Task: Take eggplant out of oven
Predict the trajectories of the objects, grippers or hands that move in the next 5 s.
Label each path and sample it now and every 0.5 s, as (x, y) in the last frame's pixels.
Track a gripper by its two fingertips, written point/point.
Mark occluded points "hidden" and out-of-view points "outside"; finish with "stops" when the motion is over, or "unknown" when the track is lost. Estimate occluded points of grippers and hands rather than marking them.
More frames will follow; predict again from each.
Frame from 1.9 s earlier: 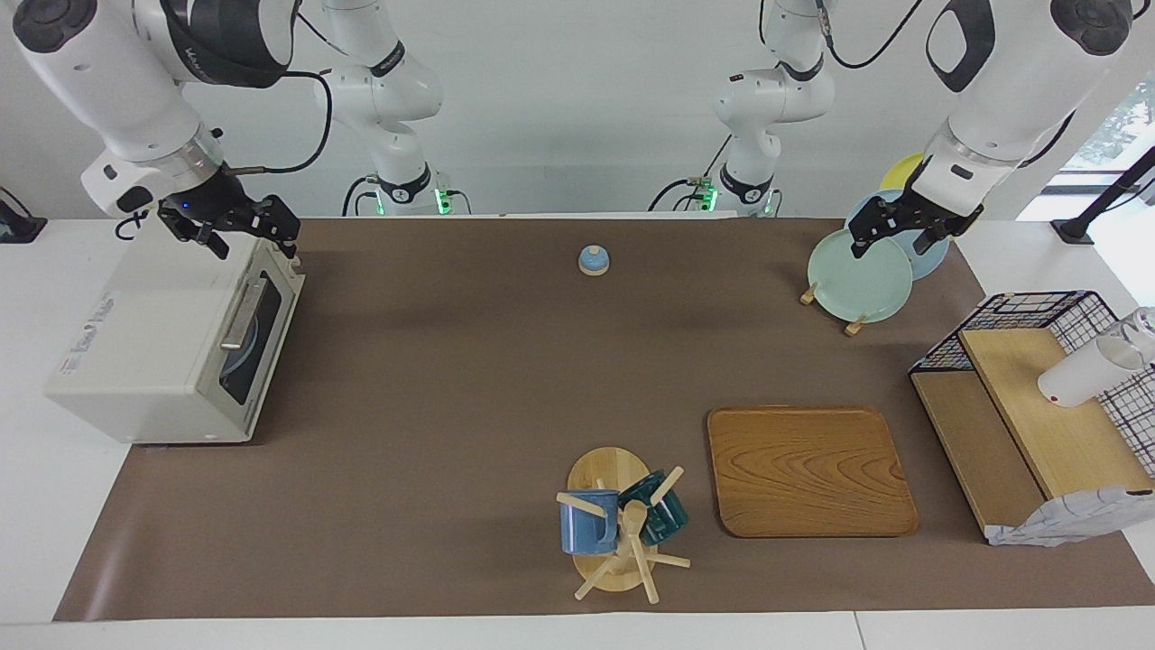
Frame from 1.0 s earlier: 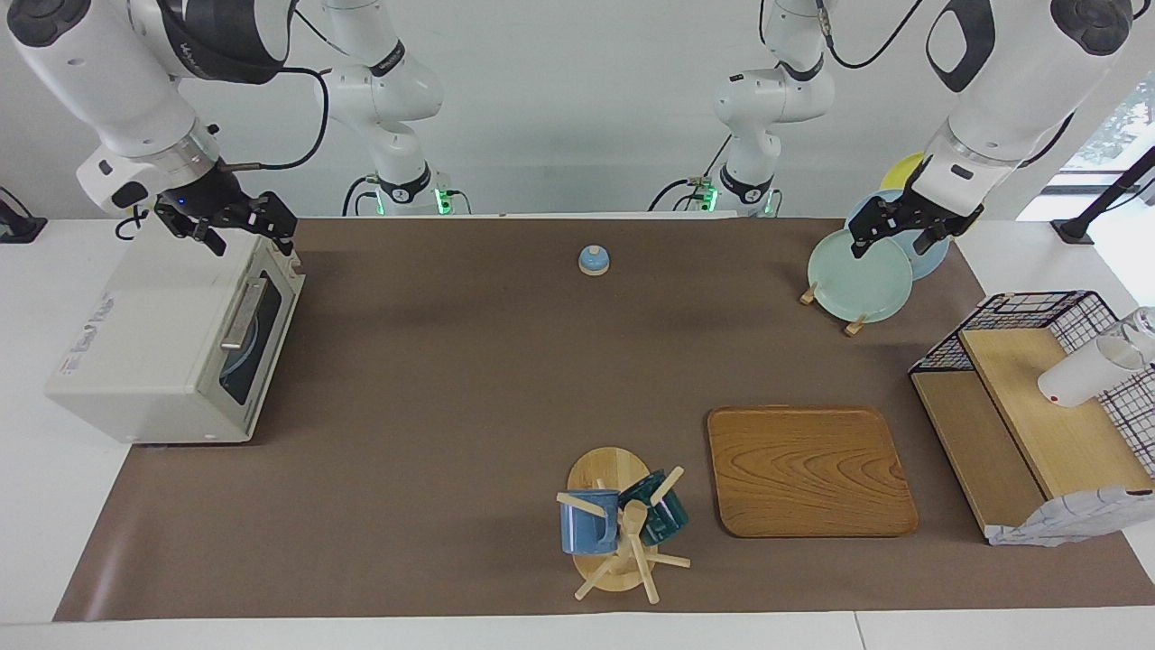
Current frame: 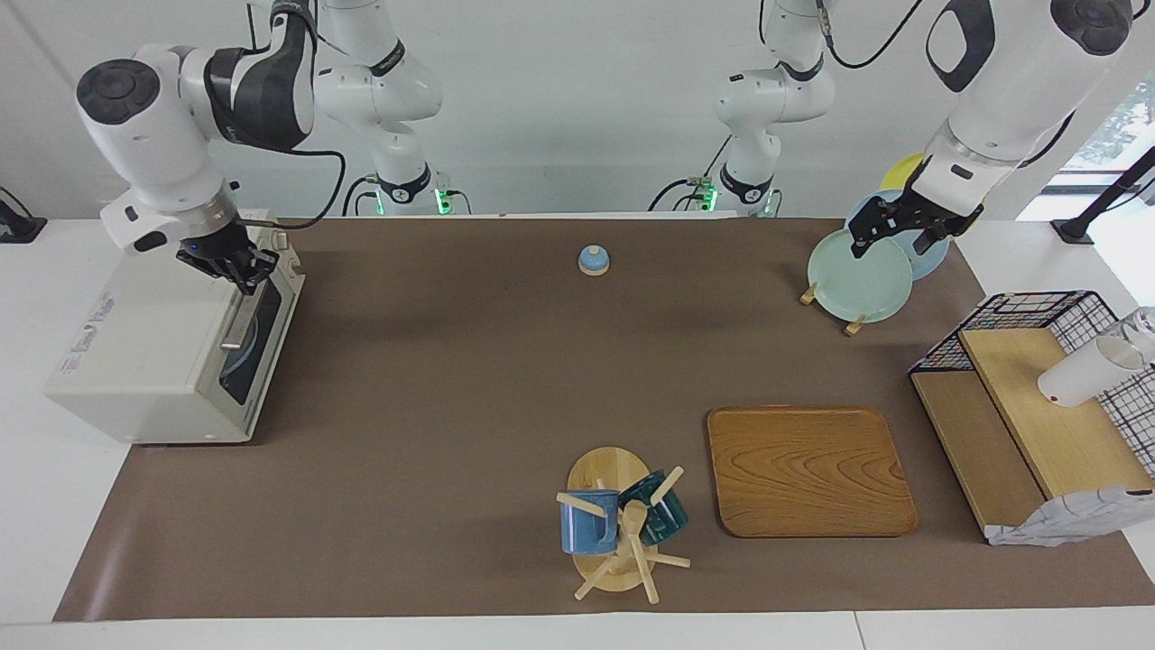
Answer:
toaster oven door: (256, 338) (256, 338) (256, 338) (256, 338) (258, 338) (284, 341) (304, 353) (311, 360) stops
robot's right gripper: (249, 290)/(249, 290) (259, 296)/(259, 296) (251, 303)/(251, 303) (252, 305)/(253, 305) (261, 307)/(261, 307) (321, 326)/(321, 326) (351, 358)/(351, 358) (362, 372)/(363, 372) (373, 372)/(374, 372) (375, 362)/(391, 362) (306, 340)/(345, 341)

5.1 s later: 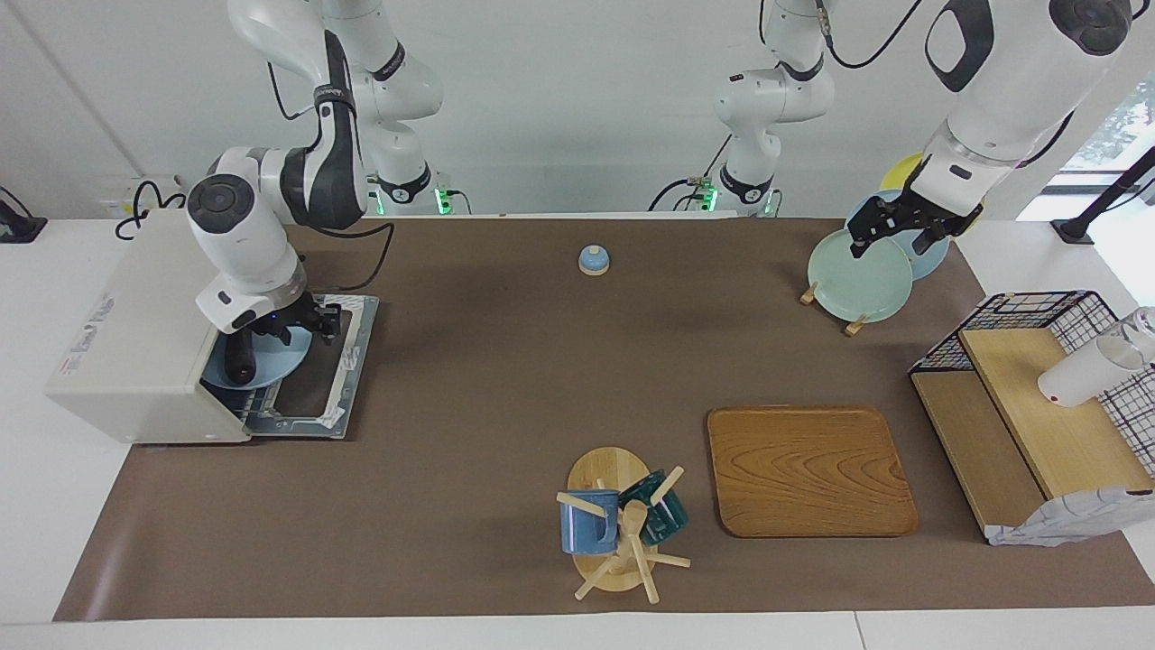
light blue plate: (253, 343) (254, 345) (277, 348) (375, 337) (517, 310) (586, 331) (606, 332) stops
dark purple eggplant: (240, 341) (242, 343) (269, 347) (366, 338) (511, 315) (579, 332) (603, 332) stops
robot's left gripper: (860, 252)/(919, 247) (860, 252)/(919, 247) (861, 252)/(920, 247) (861, 252)/(920, 247) (860, 252)/(919, 247) (863, 255)/(922, 251) (866, 258)/(926, 253) (832, 266)/(890, 262) (679, 295)/(731, 288) (593, 318)/(639, 310) (584, 343)/(627, 334)
robot's right gripper: (290, 341)/(329, 342) (298, 352)/(326, 352) (312, 344)/(316, 344) (425, 321)/(426, 321) (579, 301)/(581, 301) (633, 330)/(634, 330) (648, 334)/(665, 335) (554, 353)/(573, 354) (424, 371)/(424, 371) (394, 374)/(395, 374) (371, 374)/(371, 374)

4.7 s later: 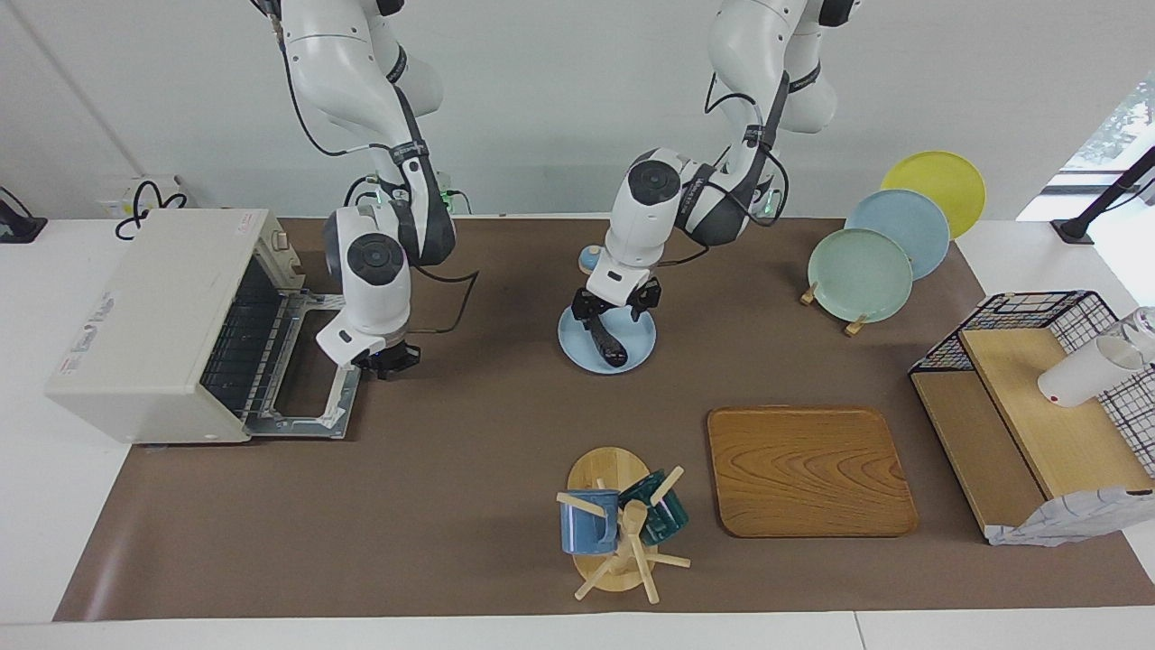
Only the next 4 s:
toaster oven door: (314, 365) (314, 365) (309, 358) (277, 338) (257, 338) stops
dark purple eggplant: (603, 332) (603, 332) (603, 332) (687, 362) (788, 431) (800, 450) (805, 460) stops
robot's left gripper: (589, 326)/(633, 318) (586, 344)/(624, 336) (597, 344)/(612, 341) (676, 368)/(692, 365) (780, 437)/(797, 434) (804, 466)/(820, 463) (799, 464)/(836, 457) (843, 382)/(897, 371) (844, 284)/(902, 276)
robot's right gripper: (382, 376)/(383, 376) (365, 375)/(366, 375) (355, 364)/(355, 364) (296, 332)/(296, 332) (246, 319)/(247, 319) (225, 287)/(258, 285) (214, 255)/(284, 248) (225, 259)/(294, 255) (232, 252)/(299, 249)

